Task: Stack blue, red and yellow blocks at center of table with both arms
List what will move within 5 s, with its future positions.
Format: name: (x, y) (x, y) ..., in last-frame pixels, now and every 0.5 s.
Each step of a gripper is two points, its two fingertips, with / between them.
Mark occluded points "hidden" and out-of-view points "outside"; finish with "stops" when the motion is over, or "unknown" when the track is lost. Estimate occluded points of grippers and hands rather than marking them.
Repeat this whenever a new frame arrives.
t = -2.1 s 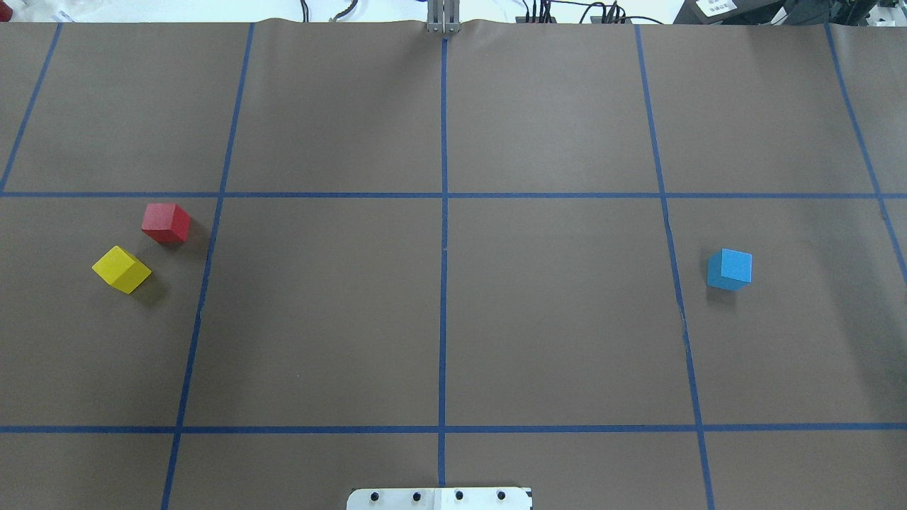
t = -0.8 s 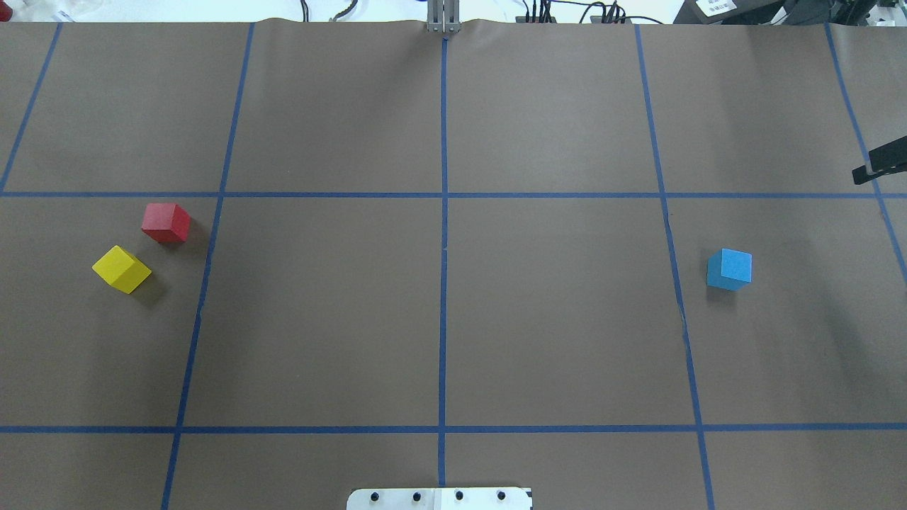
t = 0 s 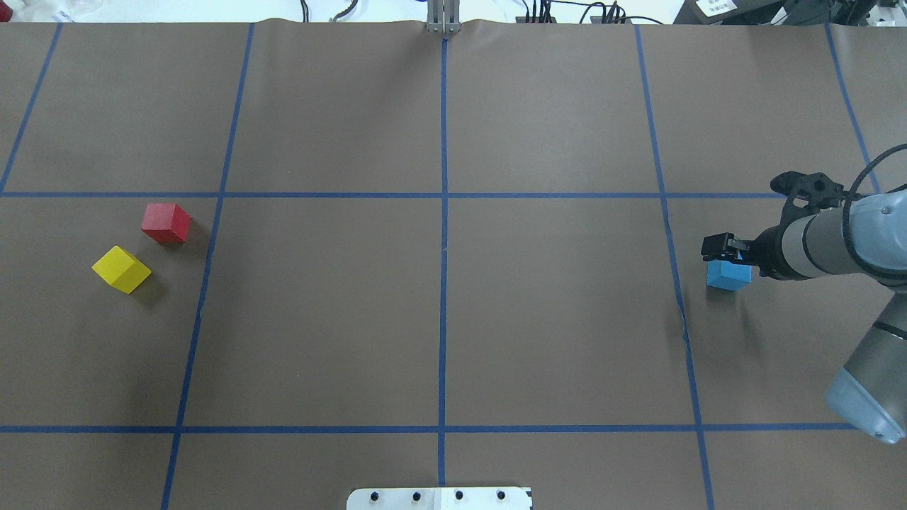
blue block: (730, 269) (730, 269) (718, 266) (717, 258) (645, 213) (533, 210) (487, 233) (447, 253) stops
robot's left gripper: outside outside outside outside outside outside outside outside outside outside (60, 170)/(112, 177)
robot's right gripper: (707, 255)/(759, 269) (719, 277)/(772, 286) (698, 276)/(732, 281) (702, 265)/(732, 270) (634, 214)/(664, 218) (516, 215)/(546, 216) (447, 248)/(477, 248) (432, 261)/(462, 260) (417, 244)/(469, 247) (507, 146)/(562, 148) (706, 89)/(758, 78)

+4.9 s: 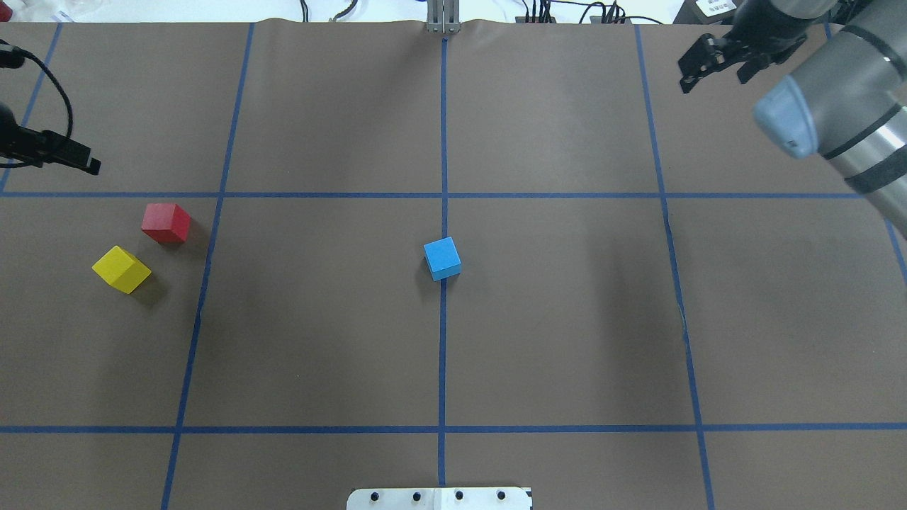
red block: (166, 222) (166, 222) (166, 222) (185, 217) (254, 205) (366, 211) (423, 230) (437, 238) (439, 241) stops
robot's left gripper: (43, 161)/(95, 169) (121, 207)/(171, 214) (141, 219)/(189, 226) (169, 223)/(197, 228) (227, 188)/(259, 190) (353, 212)/(385, 205) (409, 239)/(439, 227) (423, 246)/(453, 236) (422, 247)/(453, 239) stops
robot's right gripper: (681, 91)/(734, 82) (811, 104)/(858, 87) (825, 110)/(870, 93) (829, 116)/(875, 99) (875, 144)/outside outside outside outside stops

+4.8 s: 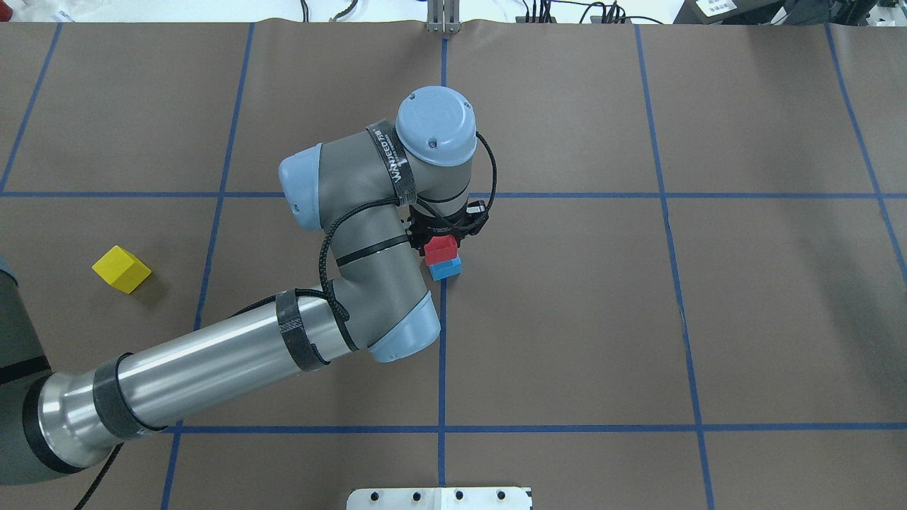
robot's left gripper: (423, 251)/(454, 244) (425, 253)/(456, 246) (422, 253)/(466, 244) (345, 223)/(403, 220) (172, 198)/(224, 221) (100, 221)/(138, 253) (99, 233)/(131, 265) (98, 236)/(130, 267) (101, 242)/(133, 270) (109, 250)/(139, 277) (106, 255)/(135, 280)

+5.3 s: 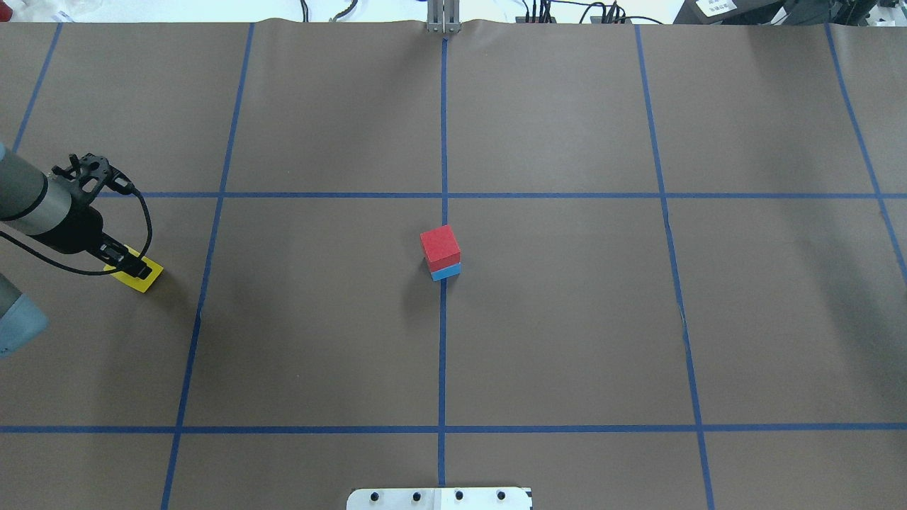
yellow block: (135, 269) (206, 224) (329, 217) (418, 230) (442, 233) stops
robot's left gripper: (126, 260)/(147, 274) (190, 223)/(217, 227) (314, 219)/(347, 210) (418, 233)/(449, 218) (422, 236)/(453, 223) (421, 239)/(452, 227) (425, 239)/(456, 228) (426, 239)/(457, 227) (417, 239)/(459, 226) (371, 227)/(432, 216) (194, 204)/(260, 214)

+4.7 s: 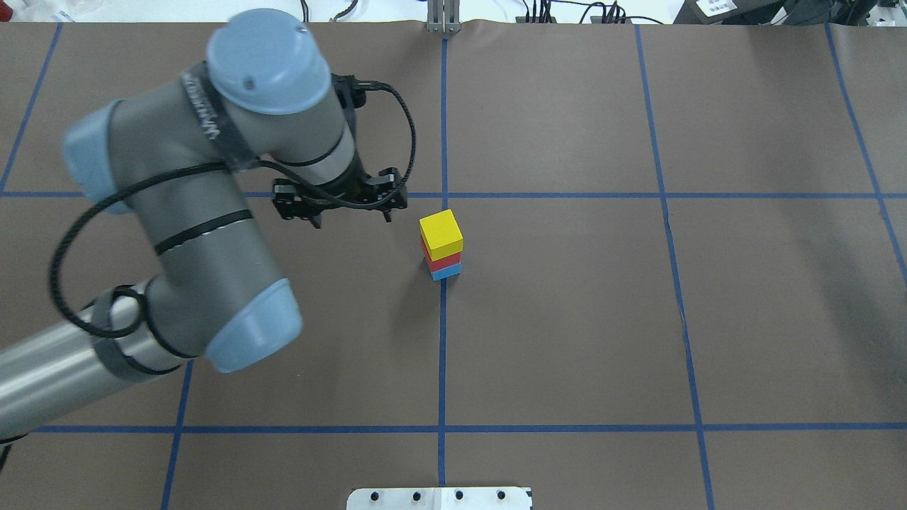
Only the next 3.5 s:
robot's left gripper: (321, 221)/(385, 216) (121, 194)/(186, 211) outside outside outside outside outside outside

